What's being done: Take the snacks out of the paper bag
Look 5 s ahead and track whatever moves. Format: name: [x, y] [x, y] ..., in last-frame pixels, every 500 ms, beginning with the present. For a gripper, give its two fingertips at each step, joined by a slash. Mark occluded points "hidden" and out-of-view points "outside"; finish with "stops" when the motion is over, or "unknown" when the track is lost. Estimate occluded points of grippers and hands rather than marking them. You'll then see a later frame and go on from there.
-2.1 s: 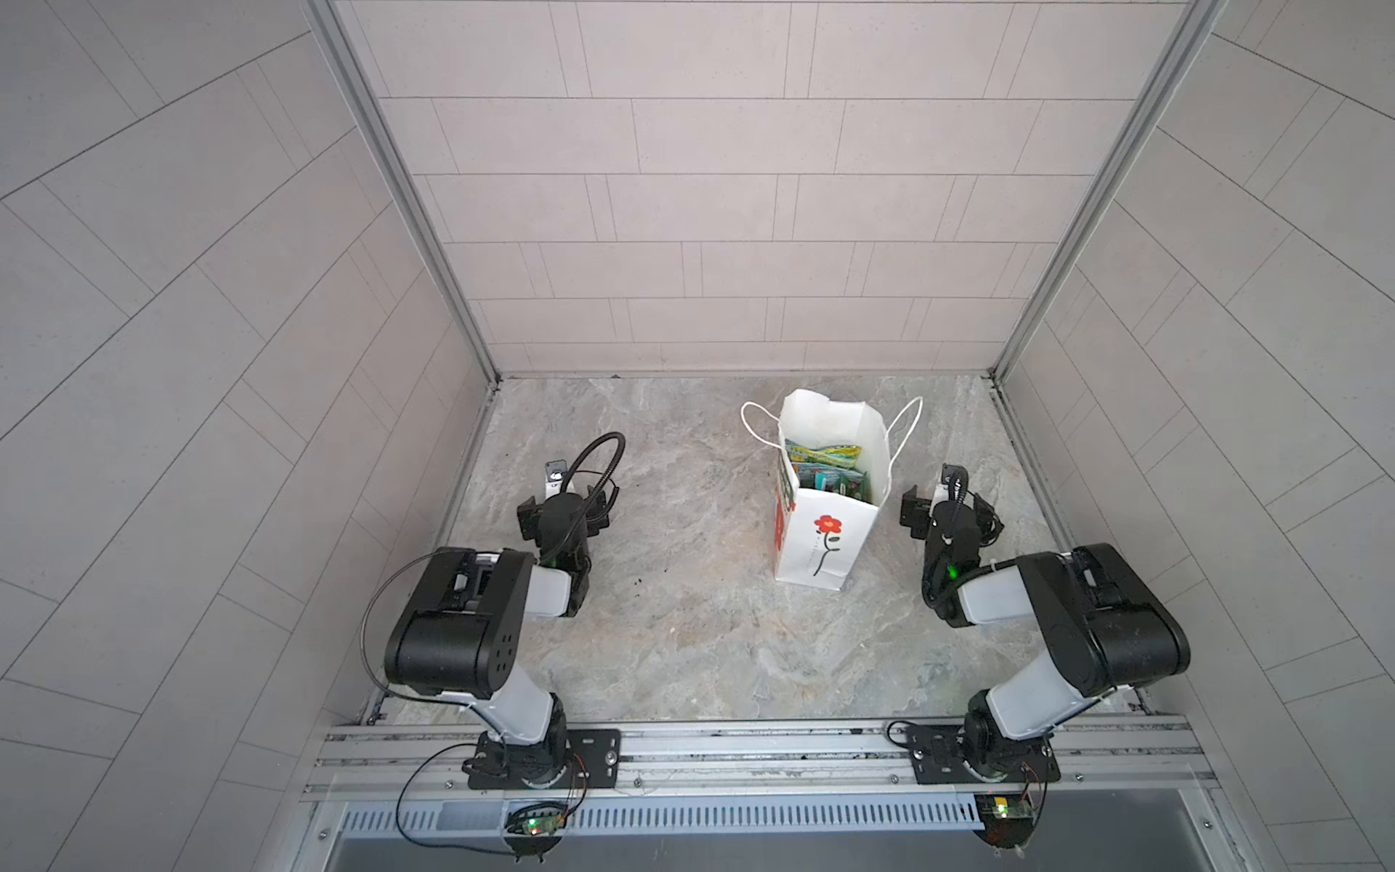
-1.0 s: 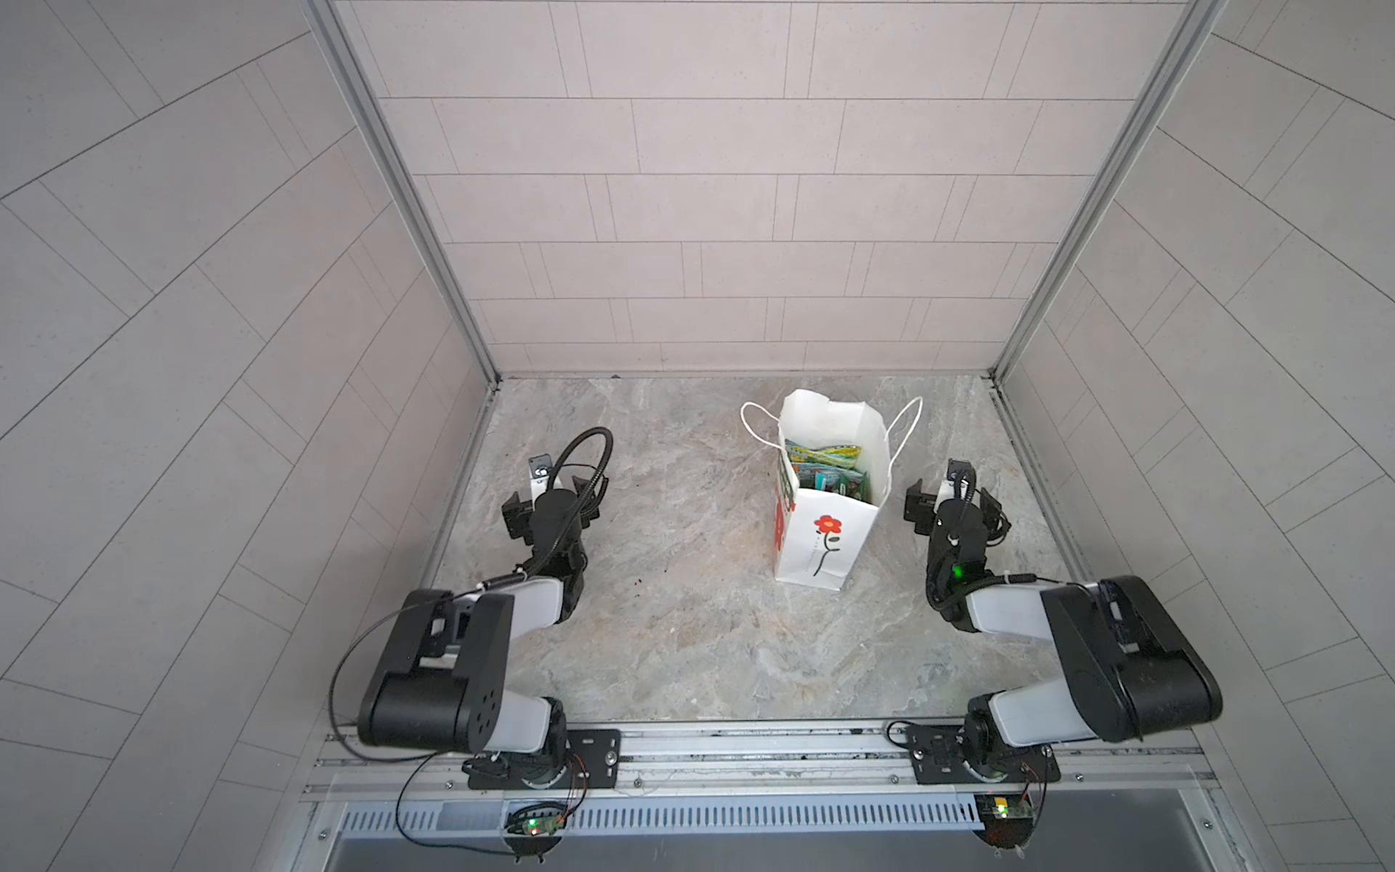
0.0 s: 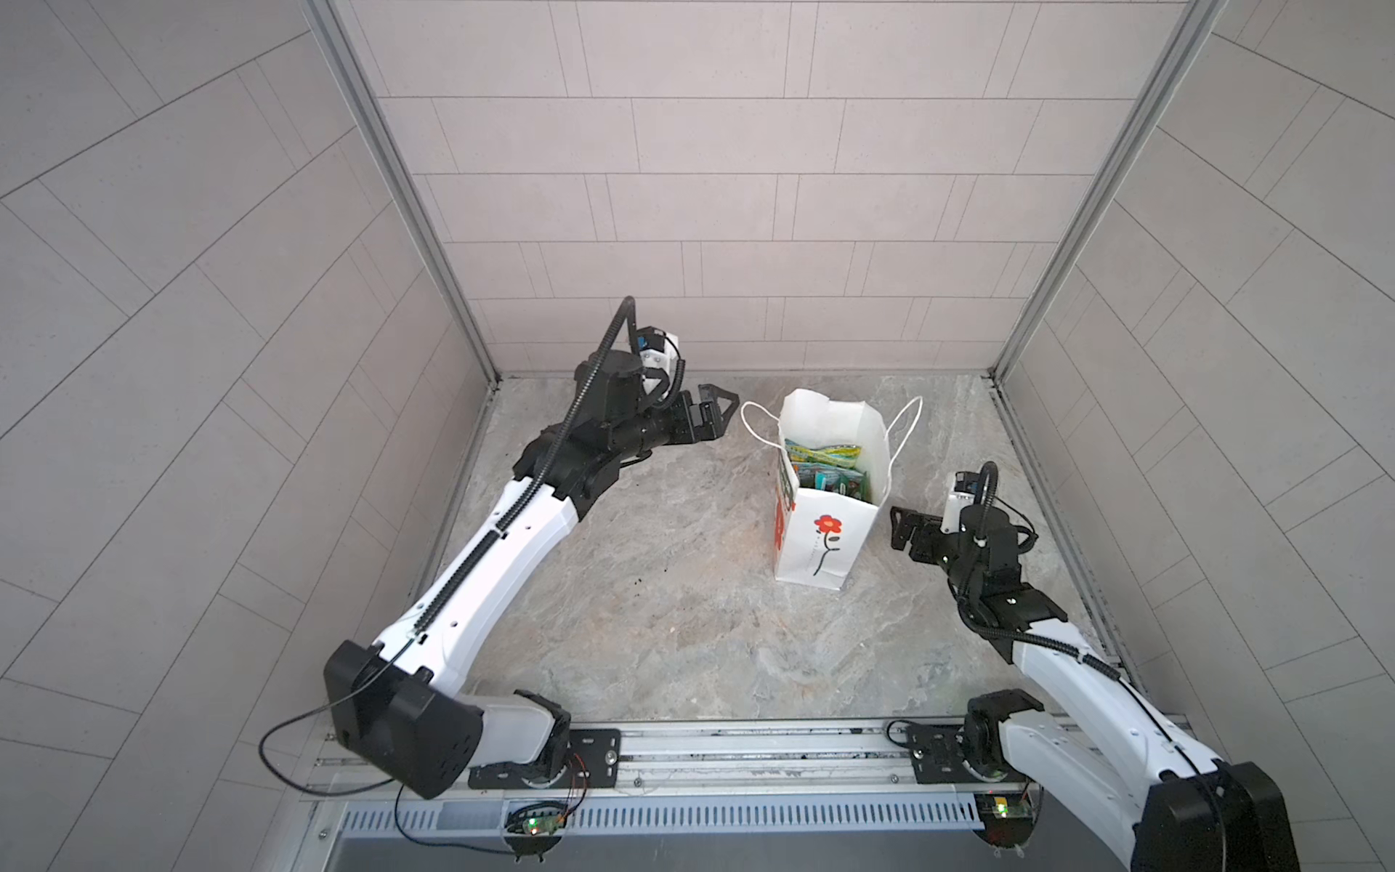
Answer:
white paper bag with red flower: [830, 490] [830, 490] [830, 490] [827, 490] [796, 487] [732, 459] [710, 440] [713, 440] [726, 468] [729, 486] [728, 493]
teal candy packet: [830, 473] [830, 473] [830, 473] [827, 473] [797, 470] [743, 447] [722, 435] [726, 440] [740, 460] [749, 472] [752, 477]
yellow-green candy packet: [824, 458] [824, 458] [824, 458] [820, 458] [791, 455] [745, 432] [737, 423] [741, 432] [754, 448] [763, 463] [761, 464]
teal candy packet: [822, 482] [822, 482] [822, 482] [818, 481] [788, 477] [729, 454] [703, 443] [702, 445] [719, 465] [735, 478] [735, 488]
green candy packet: [830, 488] [830, 488] [830, 488] [827, 488] [798, 486] [736, 464] [713, 453] [713, 460] [730, 482] [740, 496] [739, 506]
orange snack packet: hidden hidden hidden hidden hidden [711, 445] [690, 431] [689, 429] [711, 452] [728, 465] [737, 471]
left gripper: [726, 427]/[737, 399] [746, 419]/[758, 398] [755, 412]/[764, 396] [756, 410]/[758, 403] [735, 392]/[738, 385] [698, 354]/[700, 347] [698, 350]/[700, 343] [706, 368]/[708, 362] [731, 398]/[733, 391] [741, 416]/[743, 409] [741, 423]/[743, 416]
right gripper: [894, 547]/[894, 508] [886, 550]/[884, 514] [880, 552]/[878, 519] [874, 552]/[874, 519] [834, 555]/[834, 522] [761, 545]/[751, 513] [741, 535]/[731, 501] [761, 541]/[754, 504] [803, 545]/[792, 506] [801, 548]/[778, 509] [774, 562]/[752, 534]

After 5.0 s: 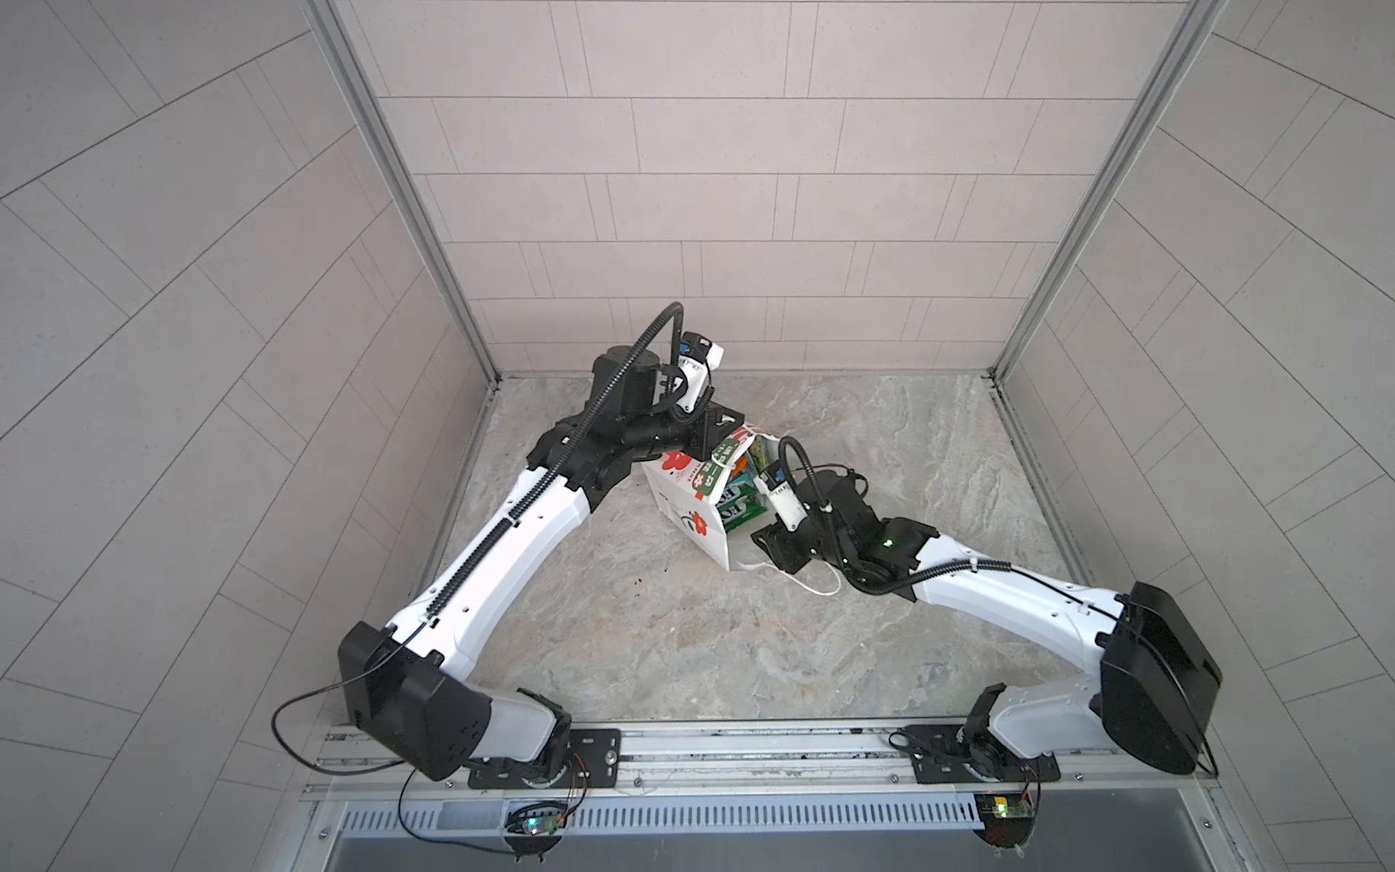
teal candy packet: [752, 477] [750, 477] hidden hidden hidden hidden [763, 483] [777, 488] [801, 499] [848, 470] [873, 445]
right gripper: [774, 562]/[752, 534] [755, 546]/[740, 508] [740, 525]/[729, 489] [726, 508]/[721, 486] [728, 503]/[727, 489] [738, 502]/[738, 493] [764, 509]/[764, 500] [792, 512]/[794, 503] [838, 486]/[840, 477] [888, 460]/[892, 452] [901, 447]/[903, 439]

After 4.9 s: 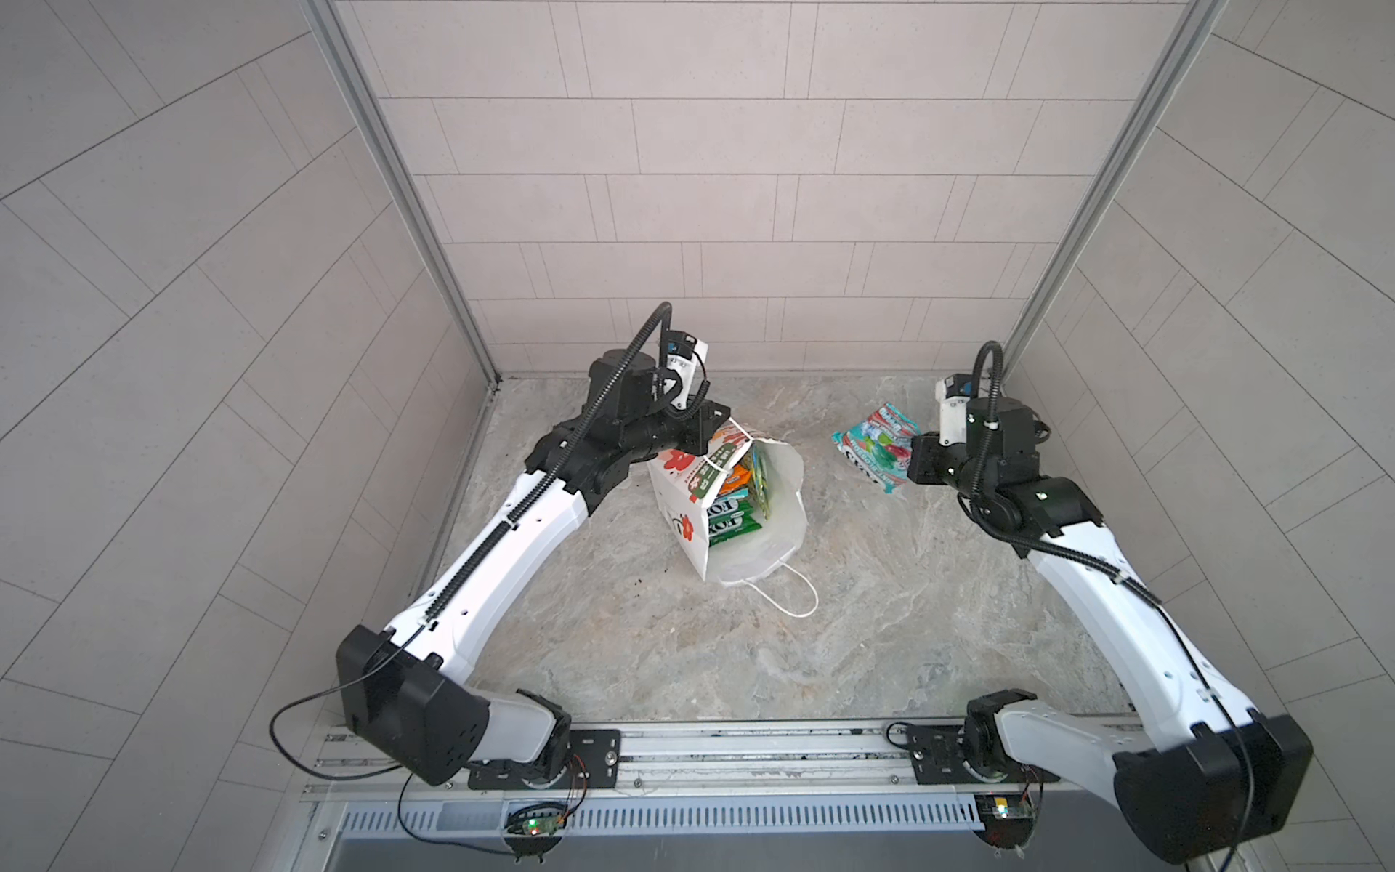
teal candy packet: [878, 447] [841, 434] stops
right gripper: [909, 449]/[911, 440] [852, 436]/[854, 429] [859, 436]/[859, 429] [854, 451]/[863, 438] [880, 462]/[874, 438] [873, 517]/[848, 477] [817, 567]/[785, 528] [767, 576]/[745, 536] [741, 547]/[728, 504] [721, 521]/[719, 483] [721, 501]/[727, 474]

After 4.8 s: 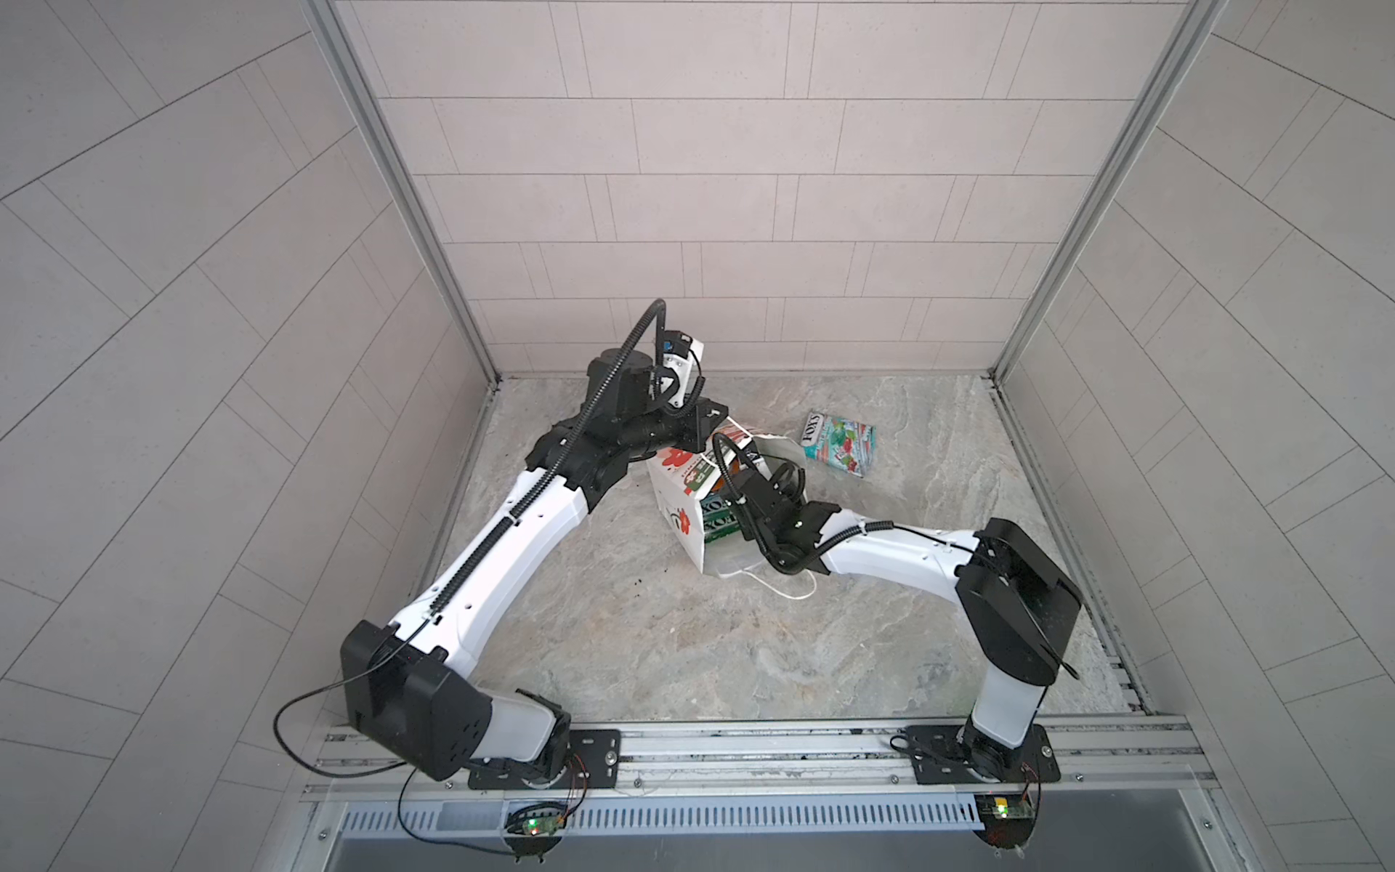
yellow-green candy packet: hidden hidden [750, 467] [759, 468] [775, 470] [824, 464] [894, 454] [916, 454] stops
right gripper: [721, 508]/[728, 473] [720, 489]/[727, 476] [734, 492]/[737, 482] [758, 497]/[760, 488] [786, 499]/[790, 490] [849, 492]/[854, 483] [915, 483]/[920, 474] [929, 472]/[932, 464] [921, 466]/[924, 457] [919, 466]/[924, 456] [924, 464]/[936, 441]

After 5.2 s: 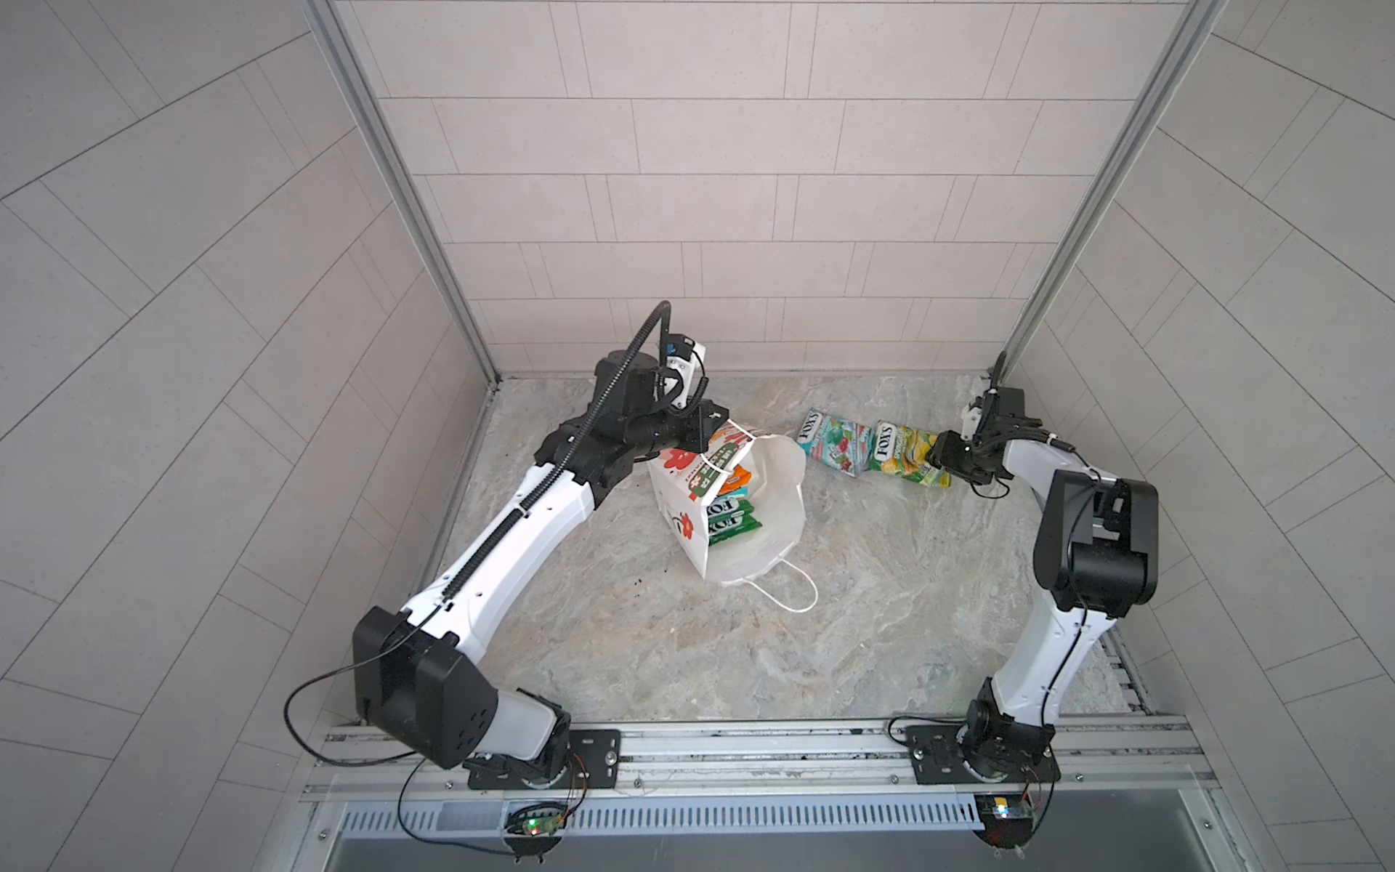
right gripper: [926, 462]/[942, 434] [920, 482]/[909, 453] [857, 527]/[830, 492] [787, 559]/[762, 526] [747, 553]/[734, 522] [748, 533]/[742, 499] [745, 524]/[740, 489] [732, 520]/[728, 487] [724, 517]/[720, 484] [717, 509]/[713, 483] [712, 502]/[711, 485]

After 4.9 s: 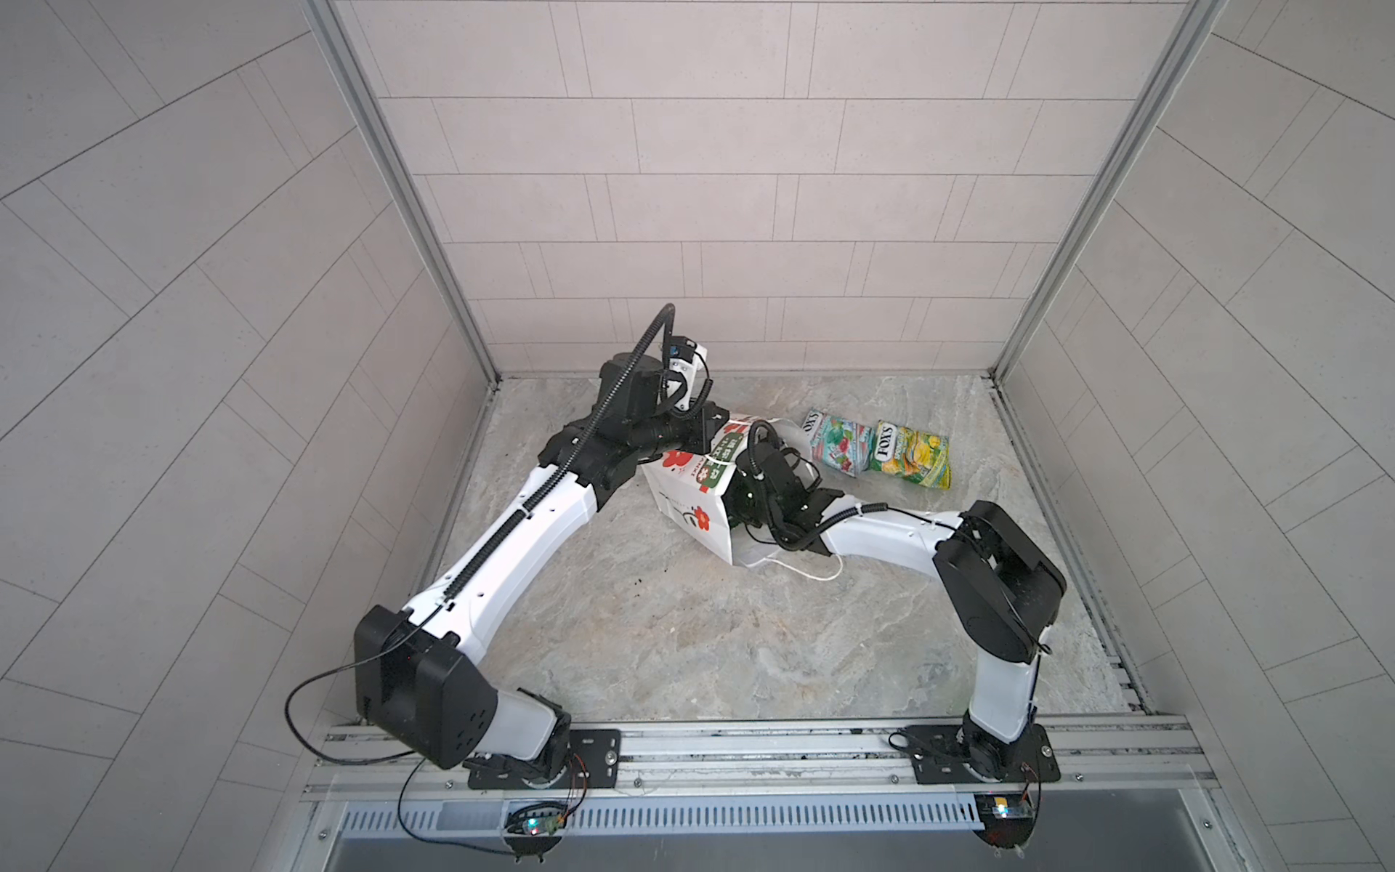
teal candy packet: hidden hidden [732, 488] [748, 499] [781, 499] [841, 490] [905, 492] [882, 514] [833, 501] stops
right gripper: [713, 504]/[711, 484] [711, 497]/[711, 488] [732, 499]/[732, 490] [748, 499]/[748, 490] [779, 494]/[779, 485] [839, 483]/[839, 474] [902, 486]/[904, 477] [873, 509]/[875, 501] [822, 495]/[824, 486] [834, 503]/[836, 494] [844, 506]/[850, 492]

